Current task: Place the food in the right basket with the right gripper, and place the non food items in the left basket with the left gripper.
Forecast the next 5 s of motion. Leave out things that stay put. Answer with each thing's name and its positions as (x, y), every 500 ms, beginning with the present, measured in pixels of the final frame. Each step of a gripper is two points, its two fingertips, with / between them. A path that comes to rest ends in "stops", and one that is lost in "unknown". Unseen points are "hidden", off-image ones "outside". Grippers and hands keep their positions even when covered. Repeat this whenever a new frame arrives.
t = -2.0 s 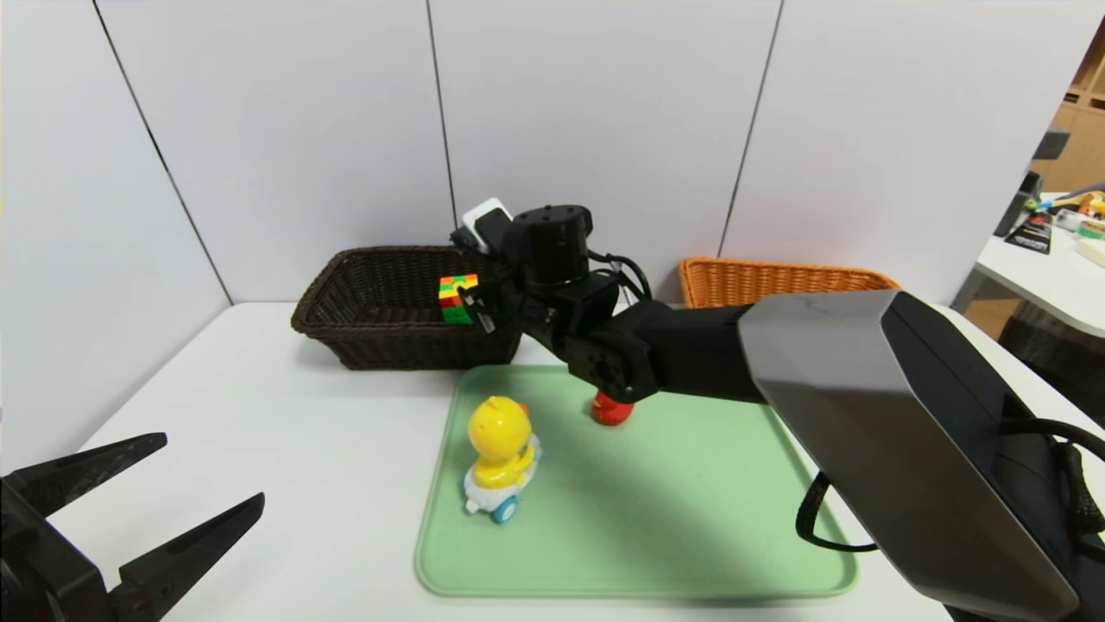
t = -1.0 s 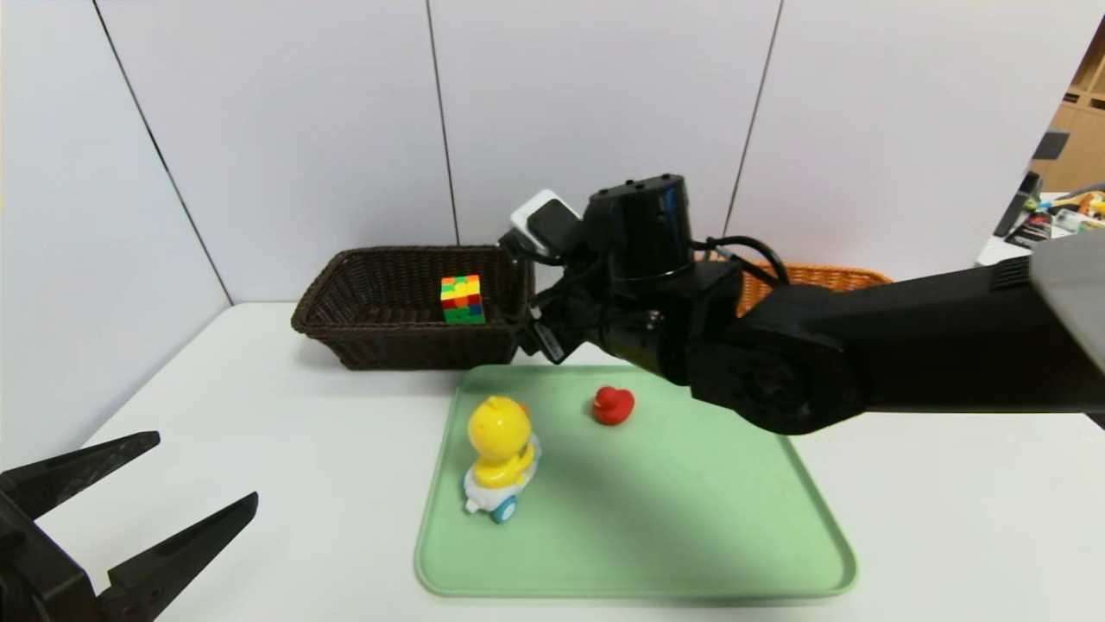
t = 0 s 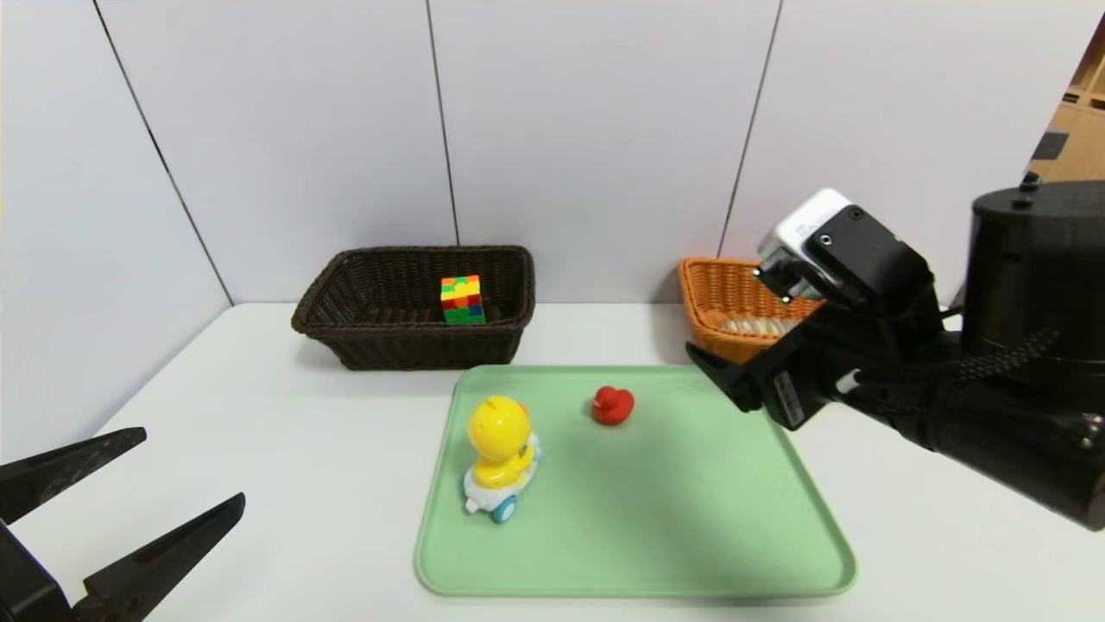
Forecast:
robot's left gripper: (149, 440)/(242, 499) (150, 443)/(243, 501) (152, 450)/(244, 508) (151, 448)/(244, 506) (162, 451)/(252, 512) (249, 451)/(328, 519) (365, 406)/(452, 452) (411, 419)/(494, 467) (440, 427)/(521, 478) (463, 440)/(542, 493) (473, 444)/(548, 499)
robot's right gripper: (701, 348)/(786, 276) (810, 404)/(908, 339) (865, 382)/(979, 323) (858, 399)/(969, 341) (851, 403)/(960, 344) (848, 400)/(956, 339) (848, 413)/(955, 350) (847, 416)/(953, 352) (846, 418)/(952, 354) stops

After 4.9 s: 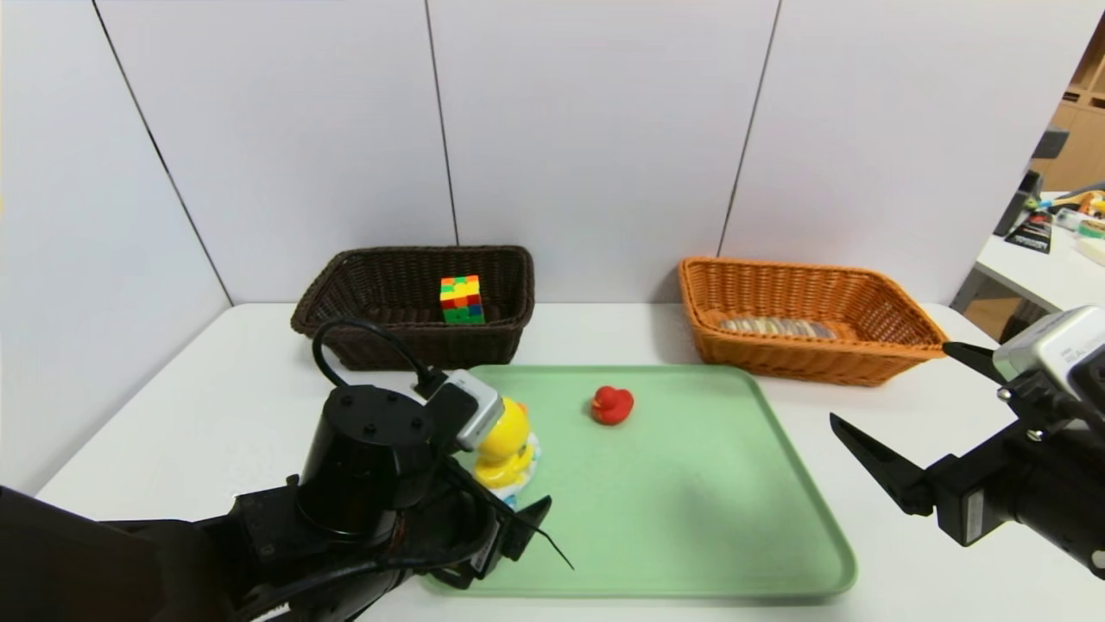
yellow wheeled duck toy: (501, 458) (497, 456) (494, 453) (490, 451) (487, 445) (483, 437) (477, 411) (464, 355) (439, 290) (413, 225) (395, 206)
robot's left gripper: (470, 445)/(546, 500) (470, 431)/(542, 482) (463, 428)/(534, 473) (468, 435)/(524, 471) (479, 434)/(510, 453) (478, 429)/(509, 449) (471, 405)/(503, 428) (463, 354)/(498, 378) (445, 290)/(482, 312) (414, 234)/(448, 252) (394, 217)/(426, 232)
robot's right gripper: (840, 422)/(945, 355) (838, 425)/(942, 357) (835, 428)/(938, 358) (834, 430)/(937, 361) (833, 432)/(935, 362) (832, 433)/(934, 363) (832, 435)/(934, 365) (832, 437)/(933, 366) (832, 440)/(933, 370) stops

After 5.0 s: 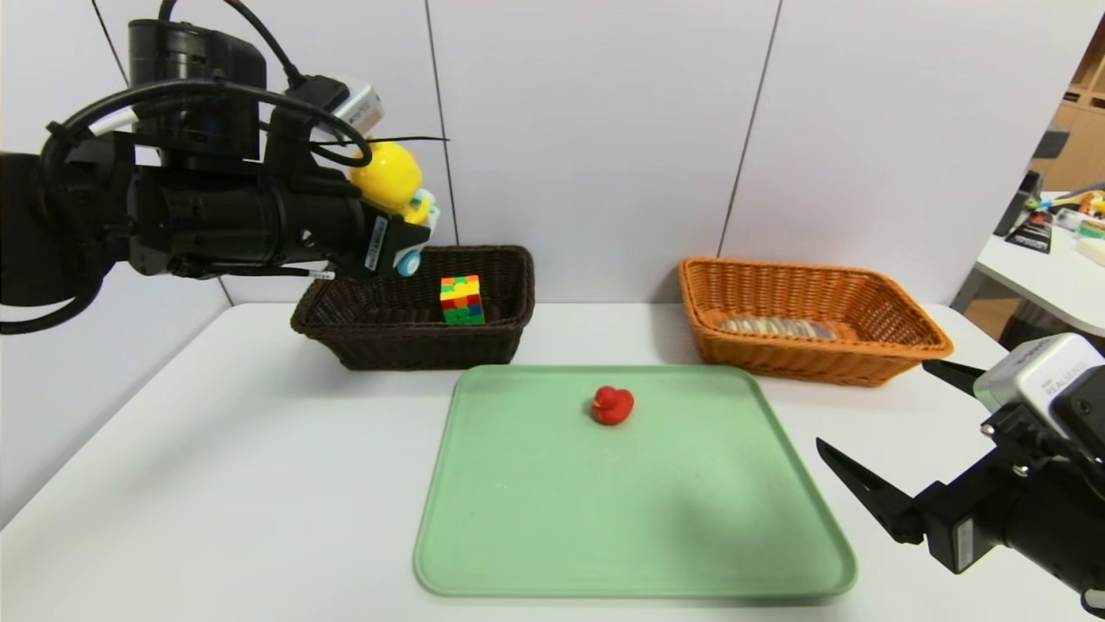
yellow wheeled duck toy: (395, 206) (400, 209) (397, 240) (399, 266) (401, 284) stops
robot's left gripper: (394, 217)/(426, 232) (398, 221)/(427, 233) (391, 254)/(417, 264) (388, 279)/(412, 288) (393, 297)/(417, 305) (392, 304)/(417, 313) (382, 291)/(428, 305) (372, 268)/(429, 289) (393, 250)/(461, 289) (466, 294)/(538, 359) (521, 346)/(579, 429)
robot's right gripper: (827, 446)/(926, 373) (825, 449)/(924, 374) (822, 451)/(919, 375) (820, 454)/(917, 377) (813, 457)/(908, 380) (810, 464)/(903, 386) (810, 467)/(902, 388) (804, 467)/(895, 388) (801, 467)/(891, 387) stops

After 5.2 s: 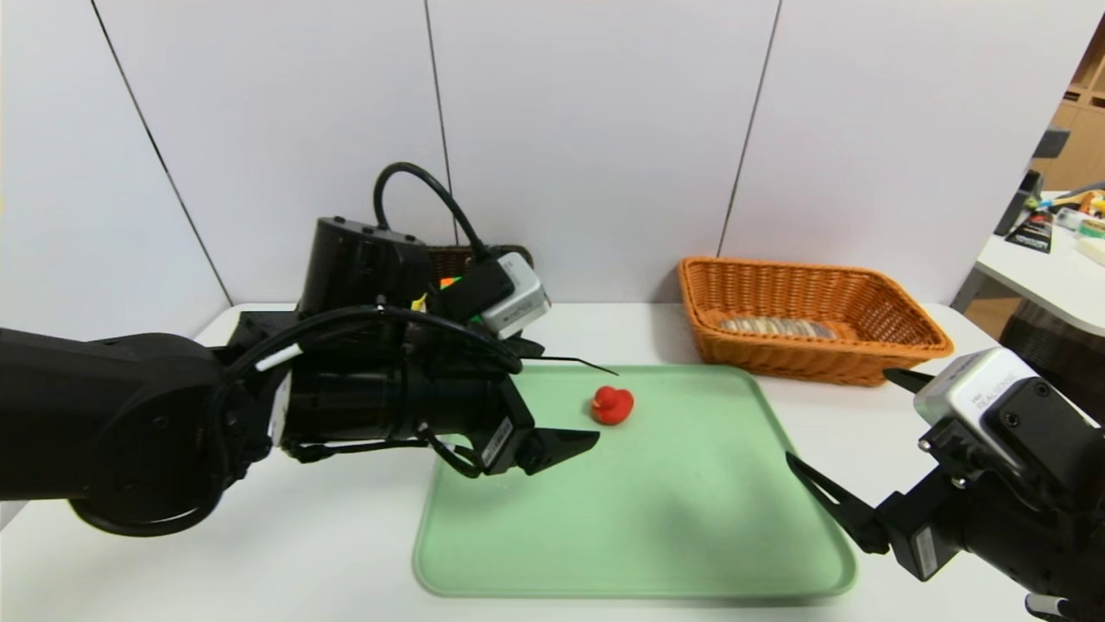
small red rubber duck: (611, 406) (611, 406) (611, 406) (611, 406) (608, 402) (602, 390) (607, 361) (593, 289) (515, 196) (463, 181) (454, 217)
robot's left gripper: (539, 355)/(593, 434) (577, 366)/(621, 435) (590, 365)/(632, 424) (585, 370)/(625, 423) (584, 377)/(617, 419) (591, 386)/(608, 409) (609, 377)/(627, 400) (593, 293)/(614, 315) (505, 191)/(529, 206) (454, 189)/(476, 200) (441, 232)/(462, 239)

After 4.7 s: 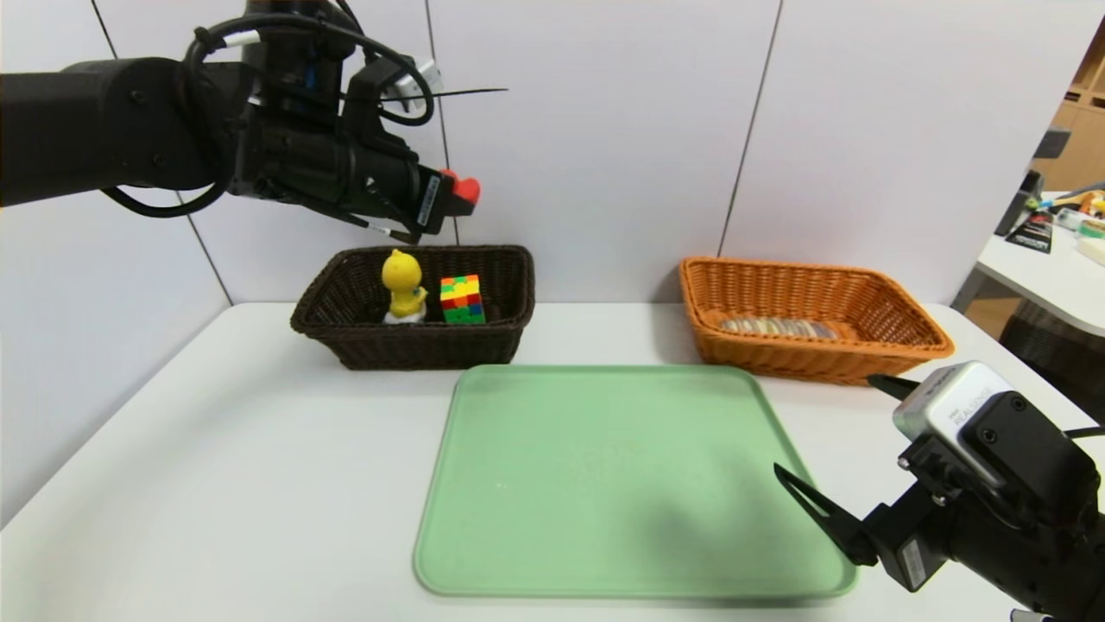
yellow wheeled duck toy: (402, 289) (402, 289) (402, 289) (401, 290) (398, 293) (395, 299) (392, 305) stops
small red rubber duck: (458, 190) (453, 230) (449, 259) hidden hidden hidden hidden hidden hidden hidden hidden
robot's left gripper: (449, 197)/(471, 206) (437, 247)/(458, 254) (435, 273)/(455, 280) (437, 302)/(456, 309) (433, 316)/(463, 327) (424, 304)/(472, 322) (418, 235)/(479, 256) (361, 241)/(436, 271) (224, 280)/(321, 323) (65, 353)/(183, 394) outside/(88, 477)
robot's right gripper: (786, 471)/(872, 388) (788, 471)/(874, 387) (789, 472)/(876, 388) (792, 472)/(880, 386) (793, 471)/(881, 386) (794, 472)/(882, 386) (794, 475)/(882, 388) (802, 460)/(893, 378) (839, 422)/(941, 356) (939, 400)/(1068, 351) (1028, 404)/outside

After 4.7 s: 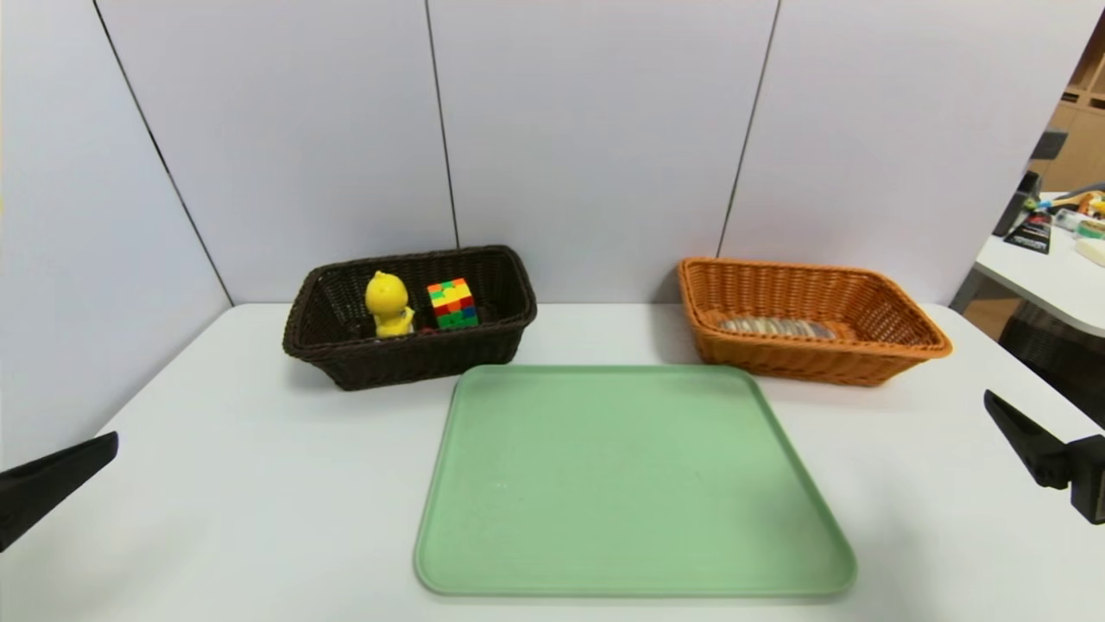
robot's left gripper: outside/(123, 431) outside/(58, 501) outside/(20, 543) outside/(4, 586) outside/(14, 617) outside outside outside outside outside outside
robot's right gripper: (983, 402)/outside (1065, 413)/outside outside outside outside outside outside outside outside outside outside

